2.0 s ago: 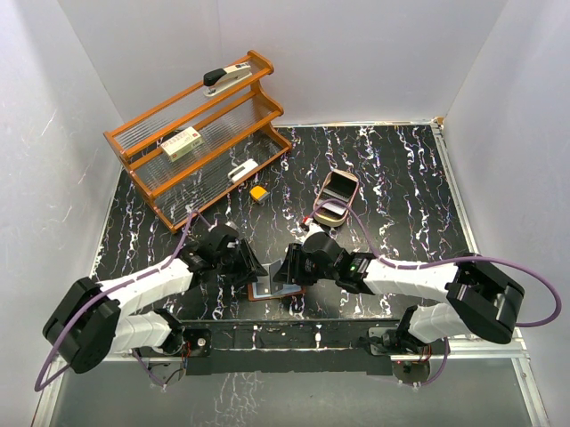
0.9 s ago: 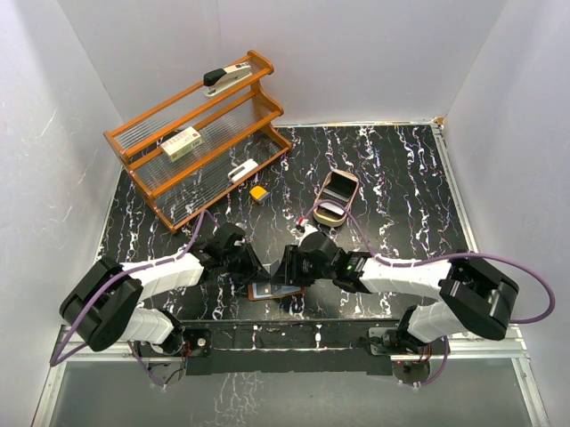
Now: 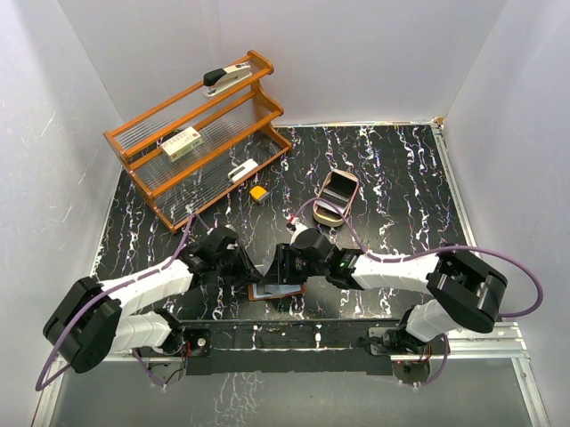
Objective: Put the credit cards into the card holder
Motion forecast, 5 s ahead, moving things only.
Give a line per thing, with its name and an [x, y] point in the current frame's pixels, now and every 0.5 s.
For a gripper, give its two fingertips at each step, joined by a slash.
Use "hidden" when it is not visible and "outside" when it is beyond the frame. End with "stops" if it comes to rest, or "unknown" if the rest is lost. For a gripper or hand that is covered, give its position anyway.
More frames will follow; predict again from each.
robot's left gripper: [258, 279]/[262, 277] [242, 271]/[254, 265] [239, 272]/[264, 264] [235, 261]/[264, 259] [230, 261]/[260, 262] [228, 260]/[258, 260] [228, 259]/[258, 260] [228, 259]/[258, 260] [228, 261]/[258, 261] [229, 262]/[257, 262] [247, 271]/[252, 270]
robot's right gripper: [263, 281]/[272, 281] [260, 269]/[271, 267] [298, 217]/[310, 213] [330, 185]/[344, 178] [341, 183]/[353, 173] [347, 180]/[357, 173] [349, 178]/[356, 172] [349, 175]/[355, 171] [350, 174]/[353, 172] [348, 177]/[350, 176] [339, 183]/[341, 183]

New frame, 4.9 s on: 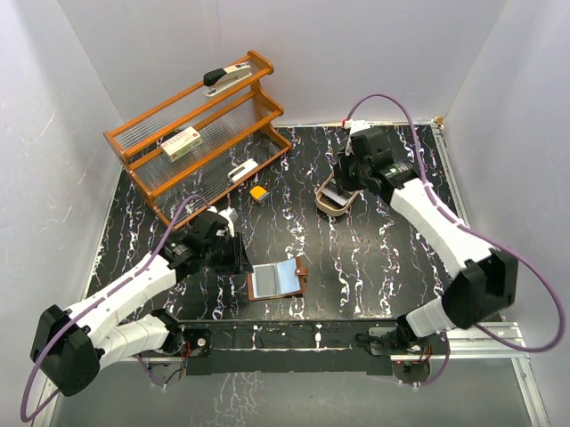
black credit card: [339, 175] [315, 219] [290, 257] [282, 266] [281, 270] [283, 275] stops
robot's left gripper: [245, 271]/[252, 270] [253, 275]/[254, 274] [250, 285]/[252, 285] stops
robot's right gripper: [340, 182]/[343, 182] [321, 224]/[323, 224] [292, 260]/[293, 260] [285, 268]/[287, 268] [285, 271]/[287, 272] [287, 276]/[288, 276] [285, 278]/[287, 279] [285, 279]/[286, 279] [286, 279]/[287, 280] [284, 275]/[286, 275] [286, 280]/[288, 281]

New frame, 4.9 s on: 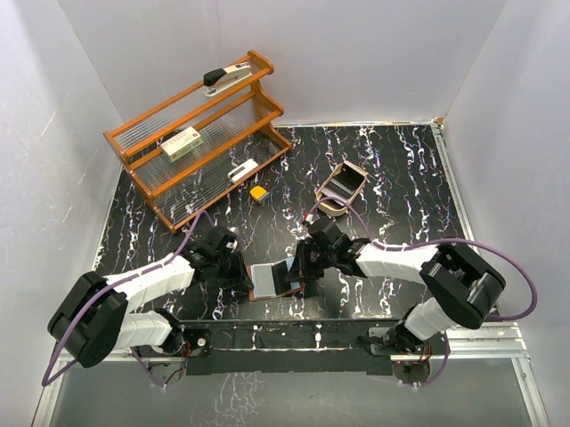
black credit card: [281, 278] [280, 278] [279, 278] [278, 278] [278, 277] [275, 277] [272, 278] [272, 279] stops
robot's left gripper: [251, 286]/[252, 286] [252, 286]/[253, 285] [252, 286]/[254, 285] [253, 286]/[254, 286] [254, 286]/[256, 286] [255, 286]/[256, 286] [257, 286]/[258, 286] [259, 286]/[260, 286] [253, 286]/[255, 285] [245, 272]/[257, 268] [238, 257]/[266, 254]
robot's right gripper: [286, 279]/[287, 280] [287, 280]/[289, 280] [286, 279]/[288, 279] [285, 278]/[287, 278] [286, 276]/[288, 276] [281, 279]/[286, 280] [280, 277]/[290, 278] [276, 280]/[282, 280] [272, 286]/[280, 286] [279, 256]/[295, 252] [323, 186]/[341, 181]

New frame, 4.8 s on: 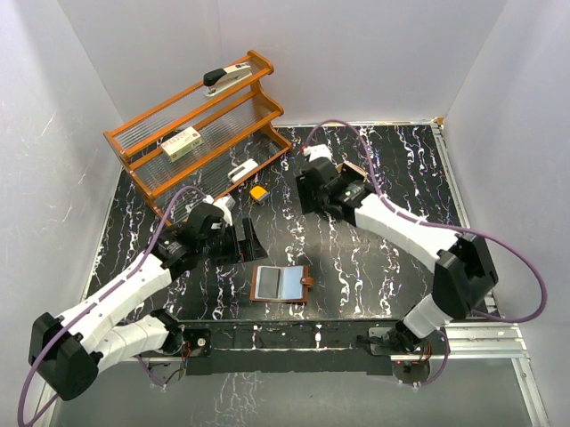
robot's left gripper: [239, 259]/[266, 254] [232, 253]/[260, 256] [229, 253]/[257, 257] [228, 253]/[257, 257] [228, 253]/[257, 257] [228, 253]/[257, 257] [227, 252]/[256, 256] [227, 252]/[256, 256] [227, 252]/[256, 256] [224, 252]/[253, 256] [239, 256]/[260, 255]
robot's right gripper: [306, 203]/[324, 198] [341, 177]/[357, 170] [348, 173]/[362, 164] [355, 171]/[365, 164] [355, 166]/[361, 161] [356, 165]/[358, 164] [355, 167]/[356, 166] [355, 167]/[357, 166] [354, 168]/[355, 167] [356, 162]/[358, 161] [354, 175]/[356, 174]

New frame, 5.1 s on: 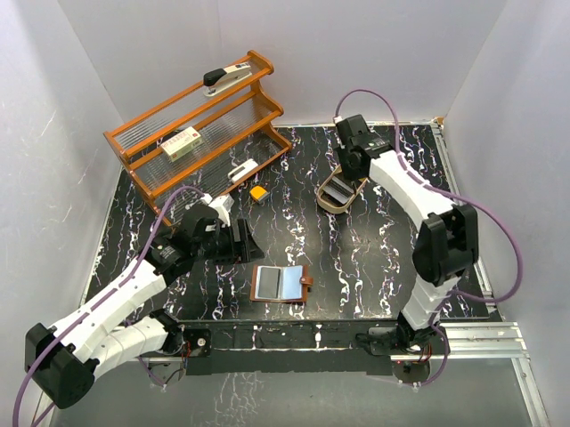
black credit card with chip: [348, 170] [323, 196] [303, 223] [298, 226] [294, 229] [282, 250] [275, 269] [275, 280] stops
robot's left gripper: [243, 256]/[263, 254] [262, 247]/[275, 239] [276, 231]/[287, 222] [288, 221]/[292, 216] [288, 221]/[289, 220] [275, 241]/[276, 240] [270, 263]/[271, 262] [272, 272]/[273, 271] stops
robot's right gripper: [353, 177]/[355, 177] [330, 194]/[332, 194] [310, 221]/[311, 221] [306, 221]/[307, 221] [306, 225]/[308, 226] [310, 235]/[317, 238] [299, 257]/[307, 259] [293, 278]/[301, 278] [300, 280]/[306, 280] stops

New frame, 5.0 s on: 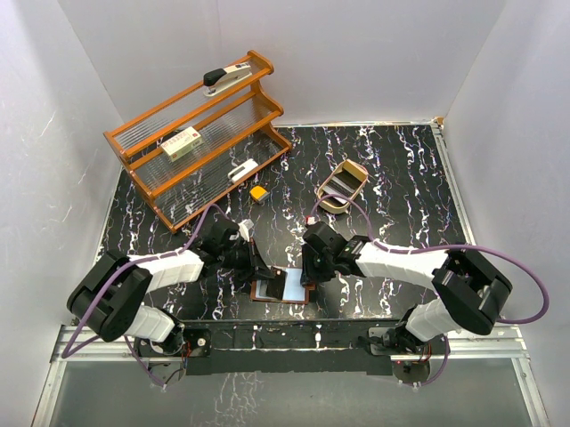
black credit card with chip: [276, 284] [277, 282] [274, 281] [272, 281] [273, 282] [278, 283] [285, 284] [289, 283] stops
robot's left gripper: [272, 276]/[273, 275] [273, 274]/[274, 273] [275, 274]/[277, 274] [265, 272]/[275, 267] [264, 274]/[275, 269] [268, 276]/[278, 271] [275, 279]/[284, 274] [279, 278]/[289, 273] [280, 278]/[291, 272] [258, 268]/[270, 261] [251, 277]/[262, 268]
robot's right gripper: [302, 281]/[307, 281] [302, 281]/[307, 281] [303, 280]/[308, 280] [304, 280]/[311, 279] [301, 282]/[306, 282] [300, 283]/[305, 283] [300, 284]/[306, 284] [301, 283]/[306, 283] [305, 281]/[311, 280] [295, 276]/[303, 275] [275, 277]/[281, 277]

